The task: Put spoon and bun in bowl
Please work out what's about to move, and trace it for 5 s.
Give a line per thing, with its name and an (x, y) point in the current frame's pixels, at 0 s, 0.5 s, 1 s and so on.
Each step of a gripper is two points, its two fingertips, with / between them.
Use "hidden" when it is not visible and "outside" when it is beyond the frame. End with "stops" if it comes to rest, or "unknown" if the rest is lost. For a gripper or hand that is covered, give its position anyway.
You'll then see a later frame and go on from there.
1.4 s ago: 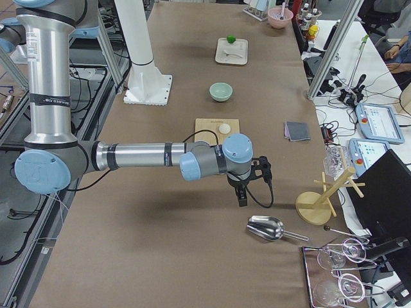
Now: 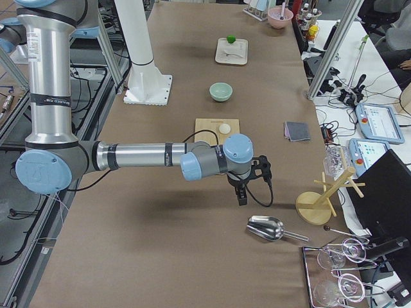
robot's left gripper: outside outside outside outside outside outside outside (239, 4)/(238, 8) (243, 25)/(240, 30) (243, 43)/(239, 49) (238, 51)/(234, 56)
robot's right gripper: (236, 179)/(241, 200) (236, 179)/(241, 200) (236, 179)/(241, 200) (236, 178)/(241, 199) (237, 177)/(242, 198) (237, 170)/(242, 191) (233, 143)/(238, 161) (229, 125)/(234, 141) (227, 116)/(232, 131) (229, 115)/(234, 129) (230, 114)/(236, 128)

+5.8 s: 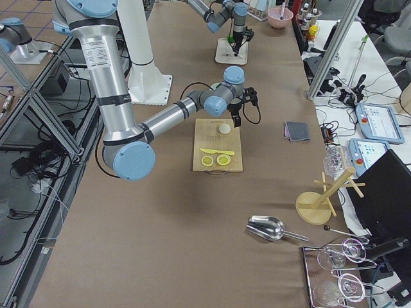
white spoon: (232, 55) (234, 57) (235, 62) (233, 71) (231, 79) (229, 86) hidden hidden hidden hidden (225, 93)
round white bun: (224, 128) (224, 128) (224, 128) (224, 128) (224, 128) (224, 128) (224, 128) (228, 114) (229, 100) (224, 95) (219, 90)
robot's left gripper: (236, 54)/(234, 56) (238, 56)/(237, 57) (239, 63)/(239, 64) (237, 73)/(237, 74) (235, 81)/(235, 82) (233, 86)/(233, 87) (234, 83)/(234, 86) (238, 68)/(238, 73) (239, 48)/(237, 51) (240, 39)/(237, 42) (239, 37)/(237, 41)
robot's right gripper: (231, 112)/(236, 126) (232, 112)/(236, 126) (230, 116)/(235, 129) (227, 120)/(231, 132) (225, 122)/(230, 133) (224, 124)/(228, 133) (224, 127)/(225, 129) (229, 114)/(229, 115) (230, 88)/(230, 89) (225, 79)/(225, 84) (229, 83)/(229, 96)

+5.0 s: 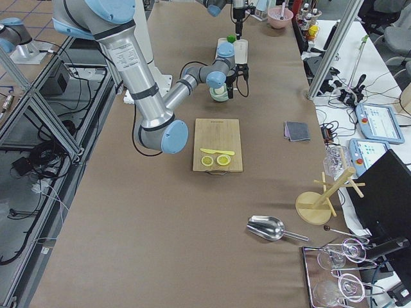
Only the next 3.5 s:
robot's left gripper: (239, 37)/(237, 40) (238, 27)/(235, 32) (230, 13)/(226, 17) (220, 10)/(216, 13) (220, 8)/(217, 13) (217, 7)/(215, 12) outside/(219, 4) outside/(219, 2)
robot's right gripper: (230, 86)/(231, 98) (249, 118)/(254, 132) (254, 154)/(261, 170) (239, 181)/(244, 201) (218, 191)/(220, 213) (221, 194)/(221, 218) (221, 200)/(221, 224) (216, 205)/(215, 229)

